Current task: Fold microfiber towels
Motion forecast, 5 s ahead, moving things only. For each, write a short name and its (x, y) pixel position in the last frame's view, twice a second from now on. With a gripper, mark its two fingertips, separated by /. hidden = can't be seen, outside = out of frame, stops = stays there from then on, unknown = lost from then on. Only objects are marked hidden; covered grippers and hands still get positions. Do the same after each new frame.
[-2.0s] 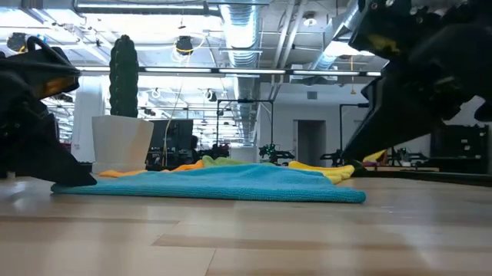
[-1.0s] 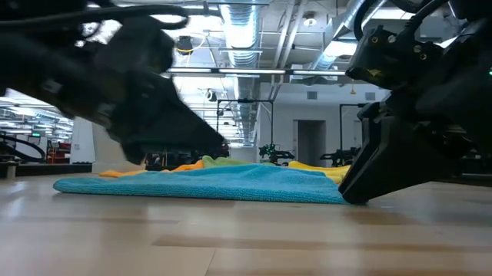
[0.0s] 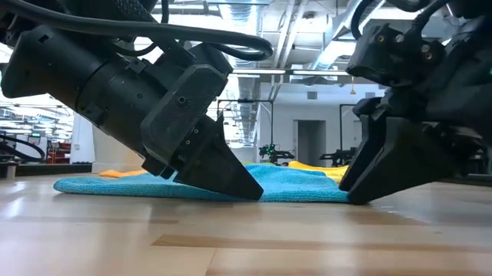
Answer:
blue microfiber towel: (218, 184) (219, 185) (214, 179) (209, 172) (206, 169) (204, 170) (199, 175) (193, 178) (190, 182) stops
robot's left gripper: (255, 201)/(255, 201) (254, 193)/(254, 193) (231, 186)/(231, 186) (231, 202)/(231, 202) (231, 202)/(231, 202) (231, 200)/(231, 200) (190, 177)/(190, 177) (169, 184)/(169, 184) (169, 184)/(169, 184) (166, 180)/(166, 180) (185, 114)/(185, 114)
robot's right gripper: (352, 203)/(343, 191) (358, 203)/(357, 202) (324, 166)/(323, 165) (257, 126)/(256, 125) (230, 108)/(230, 108) (227, 103)/(226, 103) (207, 142)/(207, 142) (199, 144)/(199, 144) (192, 178)/(192, 176) (188, 194)/(187, 190) (193, 132)/(192, 132)

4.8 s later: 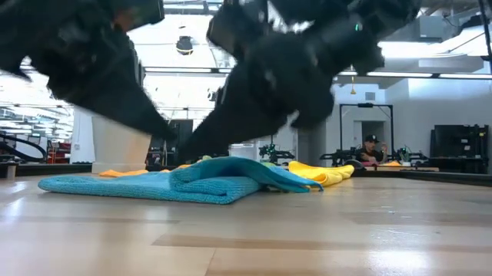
robot's left gripper: (173, 137)/(173, 137) (204, 105)/(204, 105) (205, 115)/(205, 115) (200, 131)/(200, 131) (199, 131)/(199, 131) (198, 133)/(198, 133) (191, 142)/(191, 142) (178, 159)/(178, 159) (178, 159)/(178, 159) (176, 161)/(176, 161) (174, 163)/(174, 163)
robot's right gripper: (180, 152)/(180, 150) (264, 170)/(257, 162) (292, 189)/(284, 174) (288, 193)/(284, 180) (282, 190)/(281, 185) (253, 158)/(252, 158) (240, 152)/(239, 146) (288, 162)/(285, 156) (285, 193)/(282, 184) (239, 147)/(242, 143) (281, 141)/(280, 138)

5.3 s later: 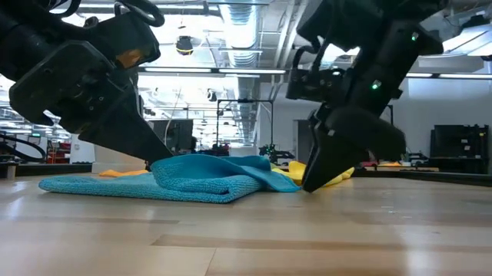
blue microfiber towel: (183, 180) (180, 179) (177, 177) (173, 181) (172, 182) (171, 182) (169, 183) (168, 184) stops
robot's left gripper: (171, 165)/(171, 165) (172, 164)/(172, 164) (171, 165)/(171, 165) (158, 155)/(158, 155) (204, 115)/(204, 115) (189, 192)/(189, 192) (184, 198)/(184, 198) (180, 201)/(180, 201) (179, 201)/(179, 201) (180, 174)/(180, 174) (133, 170)/(133, 170)
robot's right gripper: (304, 191)/(302, 185) (267, 184)/(268, 179) (251, 162)/(252, 158) (240, 157)/(242, 154) (238, 148)/(241, 145) (241, 157)/(244, 154) (229, 169)/(233, 165) (221, 143)/(225, 141) (214, 183)/(219, 181) (205, 124)/(210, 127) (193, 193)/(200, 191)

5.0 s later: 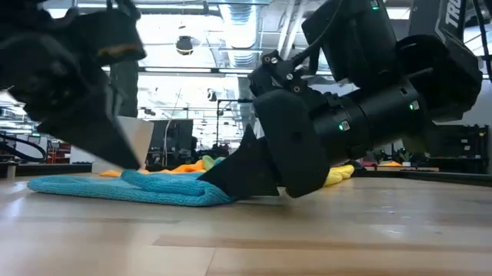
blue microfiber towel: (164, 185) (164, 185) (164, 186) (164, 186) (164, 186) (164, 186) (165, 181) (177, 176) (187, 176) (190, 177) (191, 177)
robot's left gripper: (133, 170)/(133, 170) (86, 158)/(86, 158) (56, 153)/(56, 153) (46, 170)/(46, 170) (41, 189)/(44, 187) (46, 185)/(46, 185) (76, 141)/(76, 141) (155, 121)/(155, 121) (175, 119)/(175, 119) stops
robot's right gripper: (193, 193)/(200, 191) (153, 132)/(162, 133) (146, 193)/(155, 190) (148, 195)/(156, 192) (148, 190)/(157, 187) (133, 171)/(144, 171) (137, 189)/(146, 188) (138, 171)/(142, 170) (159, 157)/(162, 156) (131, 128)/(140, 133) (179, 157)/(185, 155)

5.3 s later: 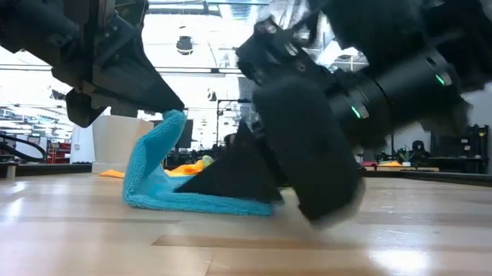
blue microfiber towel: (192, 177) (200, 165) (203, 163) (204, 163) (209, 167) (217, 173) (224, 180) (232, 189) (235, 195) (238, 192) (241, 189)
robot's left gripper: (181, 110)/(181, 110) (201, 77)/(201, 77) (208, 80)/(208, 80) (217, 84)/(217, 84) (220, 82)/(220, 82) (255, 106)/(255, 106) (262, 115)/(262, 115) (276, 162)/(276, 162) (297, 177)/(297, 177) (293, 186)/(293, 186) (296, 108)/(300, 96)
robot's right gripper: (177, 198)/(182, 195) (172, 165)/(177, 162) (225, 141)/(229, 139) (230, 167)/(234, 163) (239, 159)/(242, 155) (242, 163)/(245, 159) (265, 142)/(268, 138) (280, 135)/(282, 131) (268, 141)/(270, 138) (272, 178)/(272, 177) (278, 184)/(279, 183)

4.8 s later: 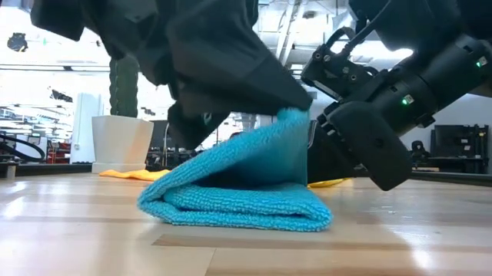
blue microfiber towel: (242, 186) (238, 194) (237, 197) (246, 199) (255, 200) (256, 200) (253, 196) (246, 191) (249, 191) (232, 191) (200, 190)
robot's left gripper: (304, 107)/(304, 107) (284, 73)/(293, 23) (242, 180)/(242, 180) (255, 215)/(255, 215) (250, 224)/(251, 224) (255, 221)/(256, 221) (247, 204)/(247, 204) (243, 168)/(243, 168) (237, 166)/(237, 166) (155, 229)/(154, 230) (122, 203)/(121, 203)
robot's right gripper: (278, 184)/(278, 182) (279, 185)/(279, 184) (279, 183)/(279, 182) (232, 127)/(233, 127) (224, 186)/(225, 186) (257, 97)/(258, 97) (285, 151)/(284, 151) (299, 199)/(298, 199) (290, 109)/(289, 110) (240, 153)/(245, 150) (235, 179)/(243, 179)

